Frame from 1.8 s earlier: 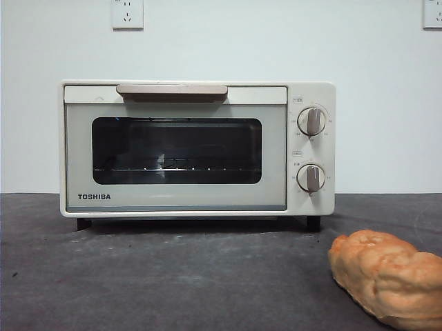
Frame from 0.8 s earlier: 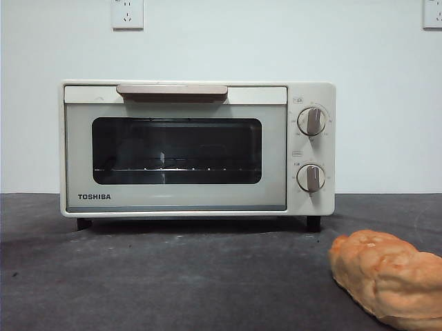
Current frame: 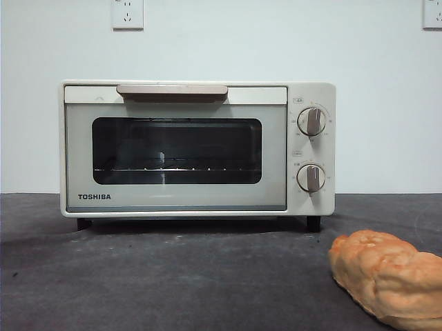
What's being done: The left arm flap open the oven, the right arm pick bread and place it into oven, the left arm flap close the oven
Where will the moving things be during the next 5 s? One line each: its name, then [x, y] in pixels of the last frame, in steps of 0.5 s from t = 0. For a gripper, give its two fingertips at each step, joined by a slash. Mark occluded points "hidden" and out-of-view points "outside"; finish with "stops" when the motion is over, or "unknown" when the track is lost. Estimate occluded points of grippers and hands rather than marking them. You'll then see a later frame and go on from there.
golden bread loaf: [394, 279] [394, 279] [394, 279] [391, 262] [389, 190] [392, 125] [396, 122] [396, 122] [396, 122] [394, 122] [331, 112]
oven door with glass window: [175, 148] [175, 148] [175, 148] [175, 148] [175, 148] [175, 148] [175, 148] [175, 148] [168, 161] [164, 223] [164, 225]
left gripper: outside outside outside outside outside [120, 46]/[125, 40] [157, 79]/[162, 74] [165, 88]/[170, 83] [173, 134]/[180, 128] [169, 143]/[178, 137] [89, 118]/[98, 111]
right gripper: outside [398, 79]/[441, 82] [361, 202]/[417, 196] [341, 259]/[400, 248] [348, 187]/[395, 176] [352, 123]/[396, 110] [356, 120]/[401, 108] [356, 120]/[401, 108] [356, 120]/[401, 108] [355, 120]/[399, 108] [297, 108]/[342, 102]

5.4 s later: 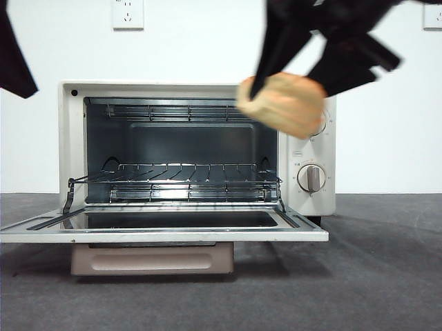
golden bread loaf: [282, 104] [194, 135] [205, 142] [208, 160] stops
left gripper: [26, 98]/[37, 90] [2, 81]/[12, 74] [1, 81]/[12, 74] [1, 81]/[11, 74] [1, 81]/[10, 74] [1, 81]/[11, 74] [2, 81]/[13, 73] [8, 77]/[18, 69] [14, 72]/[25, 65] [0, 127]/[3, 119] outside
right gripper: [252, 98]/[298, 97] [174, 125]/[213, 131] [191, 130]/[223, 138] [189, 151]/[232, 159] [184, 150]/[236, 158] [175, 89]/[232, 107] [214, 19]/[268, 45] [251, 2]/[300, 37] [283, 0]/[327, 43] stops

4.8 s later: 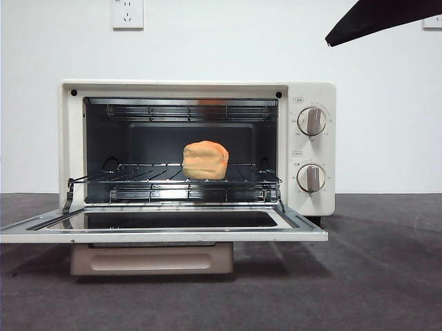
golden bread loaf: [206, 161] [206, 161] [206, 160] [210, 155] [209, 145] [209, 154] stops
oven door with glass window: [164, 226] [164, 226] [164, 225] [167, 209] [173, 151] [178, 148] stops
left gripper: outside [11, 234]/[19, 227] [19, 252]/[28, 245] [38, 235]/[45, 227] [61, 183]/[65, 176] [64, 152]/[67, 146] [37, 85]/[42, 78] [15, 42]/[22, 35] [10, 46]/[17, 38] stops
right gripper: [284, 0]/[327, 43] [285, 0]/[327, 43] [286, 0]/[328, 44] [286, 0]/[328, 44] [286, 0]/[328, 44] [286, 0]/[329, 44] [290, 10]/[340, 48] [301, 19]/[345, 46] [312, 23]/[334, 39] [320, 27]/[327, 35] [320, 27]/[327, 35]

